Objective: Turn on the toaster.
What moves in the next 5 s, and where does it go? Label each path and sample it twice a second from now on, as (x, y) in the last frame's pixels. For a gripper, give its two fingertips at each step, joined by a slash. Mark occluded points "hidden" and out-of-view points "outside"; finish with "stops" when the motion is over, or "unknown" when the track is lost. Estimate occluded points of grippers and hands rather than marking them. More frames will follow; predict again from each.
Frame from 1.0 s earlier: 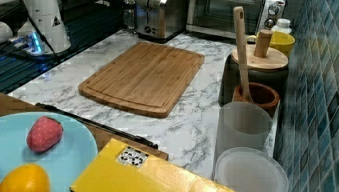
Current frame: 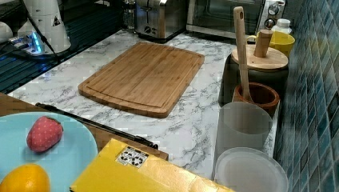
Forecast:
black toaster lever: (146, 9) (146, 9) (146, 9) (146, 9) (146, 9) (146, 9) (146, 9) (146, 9) (146, 11) (146, 16) (146, 20)
black robot gripper: outside outside outside outside outside outside outside (143, 4)/(146, 5) (144, 9)/(147, 9) (144, 14)/(147, 14) (144, 18)/(148, 18)

